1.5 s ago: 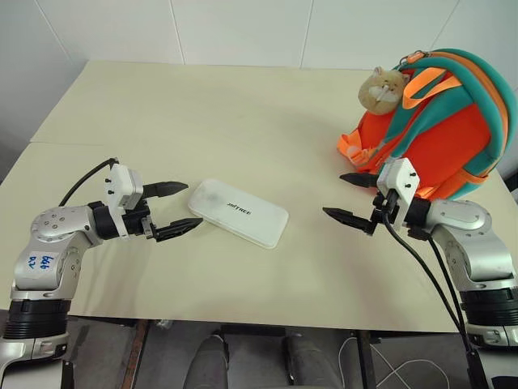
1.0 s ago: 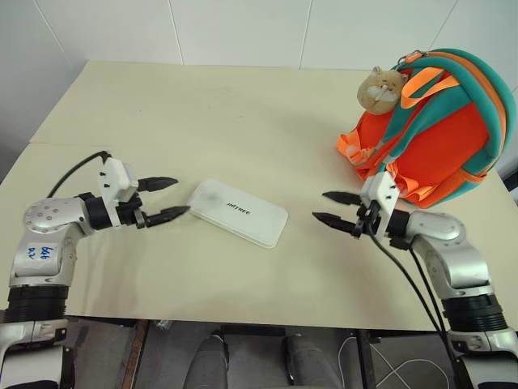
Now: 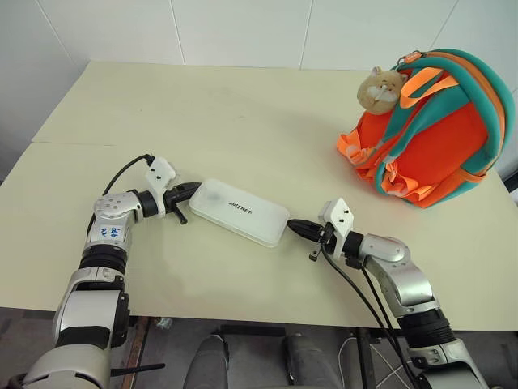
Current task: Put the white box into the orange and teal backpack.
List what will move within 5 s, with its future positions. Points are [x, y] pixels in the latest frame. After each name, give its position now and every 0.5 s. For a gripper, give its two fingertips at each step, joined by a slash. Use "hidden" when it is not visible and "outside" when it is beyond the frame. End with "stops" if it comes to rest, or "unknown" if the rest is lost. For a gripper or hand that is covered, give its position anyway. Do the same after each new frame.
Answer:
white box: [239, 213] [247, 215] [256, 218] [261, 219] [258, 219] [255, 219] [253, 218] [253, 209] [253, 198] [247, 200] [231, 203]
orange and teal backpack: [433, 128] [433, 128] [433, 128] [433, 128] [433, 128] [433, 128] [433, 128] [433, 128] [433, 128] [433, 128] [418, 121]
tan plush hamster zipper charm: [382, 92] [382, 92] [382, 92] [382, 92] [382, 92] [382, 92] [382, 92] [382, 92] [382, 92] [382, 92] [367, 86]
left gripper: [202, 184]/[202, 186] [201, 189]/[206, 196] [201, 194]/[210, 206] [196, 199]/[210, 214] [207, 209]/[218, 213] [218, 218]/[226, 212] [231, 220]/[239, 212] [236, 216]/[243, 209] [238, 209]/[241, 204] [235, 214]/[237, 210] [222, 219]/[224, 215]
right gripper: [287, 222]/[287, 224] [307, 212]/[300, 221] [326, 201]/[313, 219] [348, 194]/[328, 219] [328, 203]/[311, 228] [308, 211]/[294, 237] [302, 212]/[290, 239] [333, 202]/[313, 225] [375, 186]/[346, 204] [390, 143]/[360, 146] [377, 122]/[352, 123]

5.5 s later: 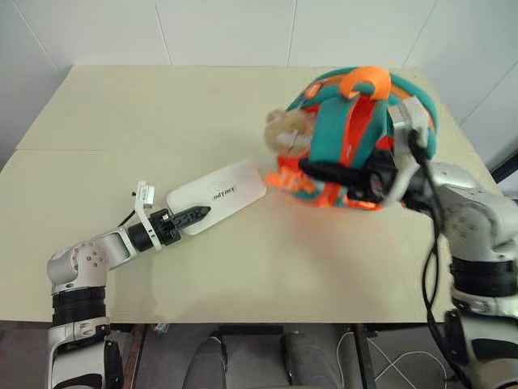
white box: [217, 197] [188, 175] [190, 167] [207, 159] [244, 159] hidden hidden hidden hidden hidden hidden
orange and teal backpack: [356, 136] [335, 172] [334, 177] [335, 176] [334, 177] [333, 178] [330, 181] stops
tan plush hamster zipper charm: [290, 133] [288, 186] [283, 197] [275, 189] [270, 193] [264, 187] [259, 196] [264, 195] [262, 191] [258, 176] [217, 153]
left gripper: [209, 212]/[211, 208] [180, 198]/[183, 193] [177, 200]/[180, 194] [189, 185]/[192, 182] [239, 172]/[241, 175] [292, 161]/[291, 172] [269, 149]/[262, 183] [259, 162]/[256, 205] [254, 169]/[257, 216] [253, 153]/[264, 198] [208, 136]/[221, 163]
right gripper: [306, 166]/[298, 164] [333, 216]/[327, 215] [319, 222]/[313, 222] [316, 225]/[311, 224] [314, 226]/[308, 226] [309, 228]/[304, 228] [310, 231]/[304, 230] [309, 230]/[303, 229] stops

